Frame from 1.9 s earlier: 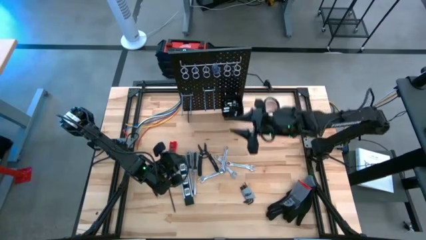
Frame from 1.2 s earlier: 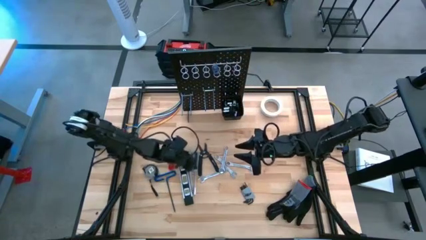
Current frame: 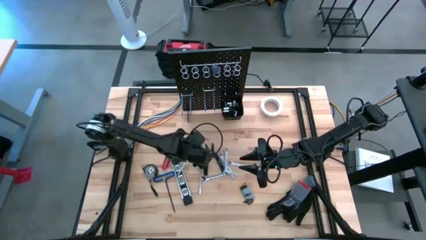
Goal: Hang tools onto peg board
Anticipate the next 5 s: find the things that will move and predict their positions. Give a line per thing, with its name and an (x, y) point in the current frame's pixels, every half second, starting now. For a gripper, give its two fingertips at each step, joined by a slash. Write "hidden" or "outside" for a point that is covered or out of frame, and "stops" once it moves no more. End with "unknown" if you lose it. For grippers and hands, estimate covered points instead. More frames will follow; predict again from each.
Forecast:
gray-handled screwdriver: (189, 164) (180, 119) (174, 86) (178, 65) (180, 51) (182, 50) (185, 57) (184, 61) (183, 66) stops
robot's left gripper: (196, 142)/(200, 146) (180, 104)/(185, 108) (162, 70)/(169, 73) (182, 49)/(188, 55) (182, 32)/(188, 38) (179, 32)/(185, 37) (183, 41)/(189, 46) (182, 51)/(189, 56) (181, 50)/(189, 56) (171, 33)/(179, 40) (186, 94)/(190, 103)
robot's right gripper: (240, 167)/(240, 159) (240, 166)/(240, 160) (240, 163)/(240, 158) (240, 163)/(241, 158) (242, 163)/(242, 159) (242, 161)/(243, 158) (243, 158)/(243, 156) (243, 158)/(243, 156) (243, 158)/(243, 156) (241, 155)/(241, 152) (234, 156)/(237, 151)

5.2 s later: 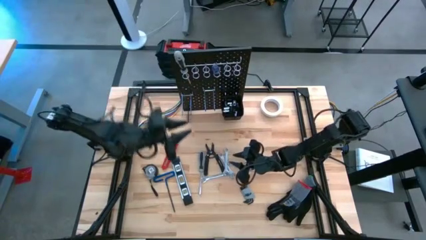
gray and black screwdriver: (201, 173) (201, 173) (201, 173) (201, 173) (198, 170) (194, 159) (197, 140) (200, 122) (197, 93) (191, 65) (189, 62)
robot's left gripper: (189, 121)/(192, 129) (193, 141)/(198, 144) (201, 154)/(206, 157) (197, 153)/(206, 158) (199, 156)/(204, 159) (194, 153)/(199, 156) (202, 143)/(206, 146) (202, 114)/(207, 118) (201, 75)/(206, 80) (190, 48)/(196, 52) (187, 44)/(193, 48)
robot's right gripper: (230, 162)/(233, 155) (236, 165)/(238, 159) (245, 159)/(248, 155) (248, 161)/(251, 156) (250, 164)/(252, 159) (251, 166)/(253, 162) (251, 166)/(253, 162) (250, 166)/(251, 162) (250, 166)/(251, 163) (250, 164)/(251, 162) (248, 158)/(250, 156)

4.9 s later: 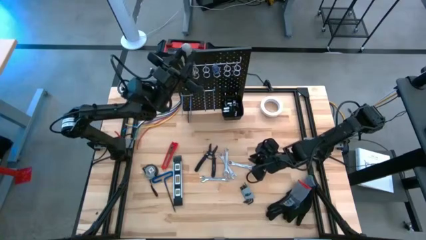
robot's left gripper: (187, 45)/(194, 49) (185, 42)/(191, 46) (193, 44)/(199, 49) (190, 45)/(198, 48) (191, 46)/(199, 50) (179, 36)/(189, 40) (159, 69)/(169, 74) (170, 135)/(175, 141) (177, 174)/(177, 179) (166, 172)/(167, 177) (162, 171)/(163, 176)
robot's right gripper: (249, 159)/(250, 157) (247, 156)/(248, 155) (247, 156)/(247, 155) (246, 156)/(247, 155) (246, 156)/(247, 155) (246, 156)/(247, 155) (245, 161)/(246, 159) (240, 162)/(241, 159) stops

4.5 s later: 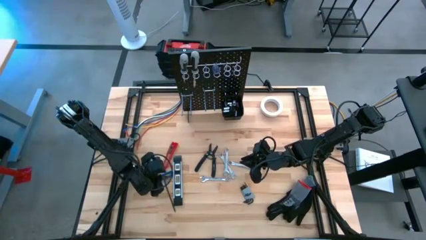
robot's left gripper: (166, 172)/(167, 177) (162, 171)/(163, 176) (158, 167)/(159, 171) (162, 170)/(162, 170) (168, 166)/(168, 166) (161, 175)/(162, 176) (160, 172)/(164, 175) (162, 172)/(163, 172) (176, 168)/(176, 168) (171, 173)/(171, 173) (159, 176)/(159, 176)
robot's right gripper: (240, 162)/(241, 160) (240, 163)/(241, 160) (240, 163)/(241, 161) (240, 163)/(241, 161) (237, 163)/(238, 160) (232, 168)/(233, 164) (230, 168)/(232, 164) (231, 170)/(232, 165) (230, 169)/(232, 165) (224, 168)/(225, 163) (193, 173)/(193, 170)

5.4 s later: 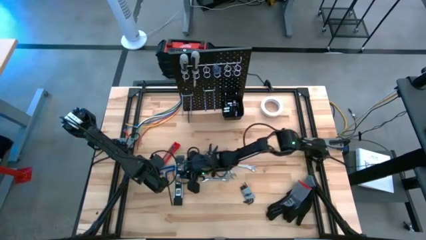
black and silver spirit level: (179, 181) (184, 182) (190, 185) (190, 185) (190, 185) (191, 185) (193, 184) (196, 184) (200, 184) (204, 183) (205, 183)
black pliers: (208, 159) (208, 159) (208, 159) (208, 159) (208, 159) (208, 159) (208, 159) (210, 158) (213, 157) (216, 156) (216, 155)
silver wrench: (214, 179) (214, 179) (214, 179) (214, 179) (214, 179) (214, 179) (216, 179) (218, 179) (221, 179) (223, 180) (225, 181)
robot's left gripper: (155, 174)/(155, 174) (165, 174)/(165, 174) (178, 175)/(178, 175) (182, 177)/(182, 177) (183, 181)/(183, 181) (185, 181)/(185, 181) (185, 179)/(185, 179) (190, 176)/(190, 176) (198, 178)/(198, 178) (194, 182)/(194, 182) (170, 165)/(170, 165)
robot's right gripper: (179, 176)/(180, 175) (186, 178)/(187, 177) (200, 181)/(200, 179) (203, 176)/(203, 175) (200, 176)/(200, 175) (202, 180)/(203, 179) (196, 184)/(198, 182) (197, 185)/(201, 179) (198, 187)/(207, 178) (202, 187)/(210, 176) (203, 185)/(211, 174)

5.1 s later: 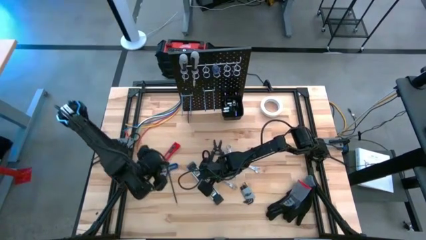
black and silver spirit level: (205, 183) (204, 184) (200, 187) (200, 186) (202, 182) (204, 171) (213, 157) (231, 152) (234, 153) (237, 156) (240, 160)
robot's left gripper: (169, 163)/(169, 163) (174, 166)/(174, 166) (175, 167)/(175, 167) (169, 162)/(169, 162) (167, 161)/(167, 161) (165, 161)/(165, 161) (169, 160)/(170, 161) (180, 142)/(189, 150) (204, 146)/(211, 155) (207, 143)/(213, 154) (210, 148)/(216, 160)
robot's right gripper: (204, 184)/(212, 173) (203, 187)/(209, 173) (197, 187)/(202, 172) (196, 190)/(201, 176) (201, 181)/(205, 173) (203, 178)/(205, 171) (211, 153)/(216, 147) (226, 146)/(233, 142) (228, 144)/(235, 140) (230, 152)/(236, 148) (234, 153)/(241, 148)

